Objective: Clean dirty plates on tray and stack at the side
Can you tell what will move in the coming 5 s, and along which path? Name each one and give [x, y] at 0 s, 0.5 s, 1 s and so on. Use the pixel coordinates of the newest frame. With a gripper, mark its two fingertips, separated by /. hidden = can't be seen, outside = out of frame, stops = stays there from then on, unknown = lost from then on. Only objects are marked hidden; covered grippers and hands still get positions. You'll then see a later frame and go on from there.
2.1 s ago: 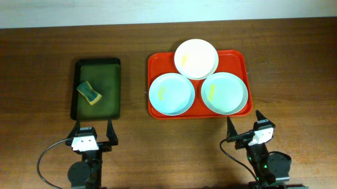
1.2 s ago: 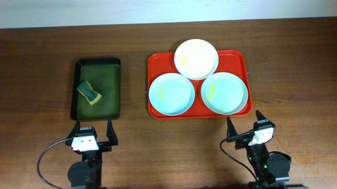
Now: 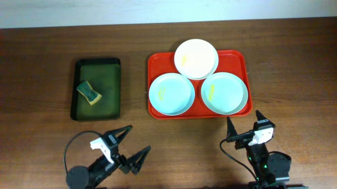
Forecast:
green and yellow sponge: [89, 93] hidden [89, 93] [89, 93] [92, 90] [91, 90] [90, 90] [89, 89] [90, 87] [109, 81] [145, 83]
robot's left gripper: [130, 126]/[147, 143] [88, 91]/[117, 95] [67, 82]/[90, 67] [82, 96]/[100, 82] [91, 88]/[91, 88] [90, 96]/[99, 89] [94, 98]/[98, 95] [85, 95]/[98, 86] [86, 86]/[86, 86] [104, 86]/[104, 86] [125, 69]/[125, 69]

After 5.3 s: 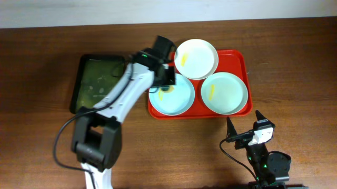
green and yellow sponge: [167, 84] [172, 92] stops
robot's left gripper: [168, 81]/[168, 81] [165, 92]/[178, 92] [105, 86]/[130, 77] [83, 97]/[108, 86] [83, 97]/[108, 86] [83, 99]/[108, 87] [89, 100]/[112, 89] [93, 98]/[117, 88] [104, 95]/[127, 87] [145, 90]/[154, 88] [162, 94]/[173, 90]
robot's right gripper: [228, 117]/[255, 111] [228, 117]/[255, 111] [228, 117]/[255, 111] [215, 138]/[232, 114] [233, 102]/[260, 90] [193, 74]/[211, 74] [189, 76]/[201, 75] [188, 90]/[198, 88] [193, 94]/[196, 94] stops

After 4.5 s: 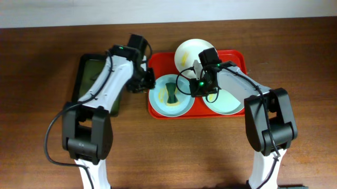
green and yellow sponge: [172, 94] [172, 94] [172, 94] [168, 95] [157, 97] [157, 97] [158, 95] [151, 95] [131, 97] [110, 99] [101, 100]
light blue plate: [172, 96] [172, 96] [172, 96] [171, 95] [171, 95] [171, 95] [171, 95] [171, 92] [172, 84] [172, 76] [191, 68]
robot's left gripper: [145, 90]/[154, 88] [162, 94]/[173, 90] [167, 91]/[177, 88] [166, 94]/[171, 93] [152, 97]/[152, 97] [167, 86]/[167, 86] [155, 93]/[155, 93] [172, 92]/[172, 92] [154, 97]/[154, 97] [116, 90]/[116, 90] [94, 99]/[94, 99]
robot's right gripper: [193, 94]/[193, 94] [193, 94]/[193, 94] [193, 94]/[193, 94] [193, 94]/[193, 94] [193, 93]/[193, 93] [192, 93]/[192, 93] [192, 93]/[192, 93] [192, 93]/[192, 93] [192, 93]/[192, 93] [189, 80]/[189, 80] [194, 51]/[194, 51]

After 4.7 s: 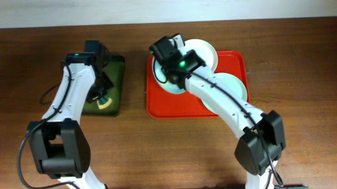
green and yellow sponge: [102, 100] [101, 101] [100, 102] [99, 103] [99, 103] [99, 102] [99, 102] [99, 100] [101, 93] [106, 84] [112, 81]
light blue plate: [173, 72] [204, 65] [235, 58] [259, 59] [269, 71] stops
white plate: [196, 59] [196, 59] [196, 59] [196, 59] [195, 59] [191, 60] [187, 61] [176, 74] [172, 87] [172, 93] [172, 93]
robot's left gripper: [98, 97]/[98, 97] [94, 100]/[94, 100] [94, 101]/[94, 101] [94, 101]/[94, 101] [94, 101]/[94, 101] [94, 100]/[94, 100] [94, 100]/[94, 100] [94, 99]/[94, 99] [95, 84]/[95, 84] [101, 83]/[101, 83] [99, 82]/[99, 82]
robot's right gripper: [191, 60]/[191, 60] [196, 48]/[196, 48] [220, 57]/[221, 56] [294, 73]/[295, 74] [283, 70]/[296, 81] [213, 48]/[227, 50] [212, 59]/[216, 59] [195, 79]/[195, 79] [192, 86]/[192, 86] [194, 92]/[194, 92] [189, 89]/[196, 89]

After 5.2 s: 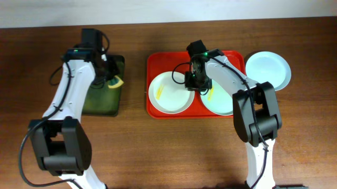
green and yellow sponge: [114, 80] [146, 83] [160, 88] [166, 91] [160, 88] [159, 89] [150, 77] [118, 89] [111, 94] stops
white plate: [172, 92] [173, 91] [174, 90] [173, 89] [172, 89] [172, 90] [172, 91] [190, 70] [196, 60] [228, 56] [271, 62]
pale green plate: [224, 94] [226, 94] [230, 94] stops
robot's left gripper: [111, 75]/[111, 75] [146, 79]/[146, 79] [162, 84]/[162, 84] [168, 88]/[168, 88] [152, 83]/[152, 83] [165, 82]/[165, 82] [146, 70]/[146, 70] [107, 88]/[107, 88] stops
robot's right gripper: [190, 89]/[195, 89] [194, 91]/[196, 91] [197, 91]/[197, 91] [195, 89]/[195, 89] [193, 88]/[193, 88] [194, 89]/[194, 89] [194, 90]/[194, 90] [214, 60]/[214, 60] [218, 44]/[218, 44] [234, 50]/[234, 50] [292, 73]/[293, 74]

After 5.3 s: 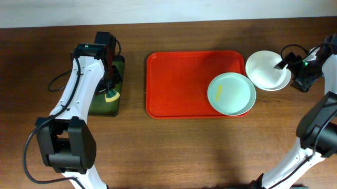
green and yellow sponge: [111, 94] [111, 94] [111, 94] [111, 94] [112, 92] [108, 86] [113, 79] [133, 71] [170, 77] [171, 82] [162, 85]
pale green plate: [231, 94] [231, 94] [232, 93] [232, 91] [216, 88] [196, 86] [182, 84] [179, 84] [178, 84] [176, 85] [174, 86]
robot's left gripper: [107, 89]/[107, 89] [107, 90]/[107, 90] [107, 90]/[107, 90] [107, 90]/[107, 90] [107, 89]/[107, 89] [95, 74]/[95, 74] [102, 83]/[102, 83] [116, 66]/[116, 66] [175, 72]/[175, 72] [156, 84]/[156, 84] [167, 86]/[167, 86]
robot's right gripper: [275, 67]/[291, 83] [256, 84]/[279, 97] [255, 101]/[257, 102] [248, 100]/[261, 107] [243, 95]/[243, 95] [213, 89]/[213, 89] [204, 87]/[205, 87] [201, 86]/[201, 86] [199, 85]/[200, 85] [197, 86]/[197, 86] [196, 86]/[196, 86]

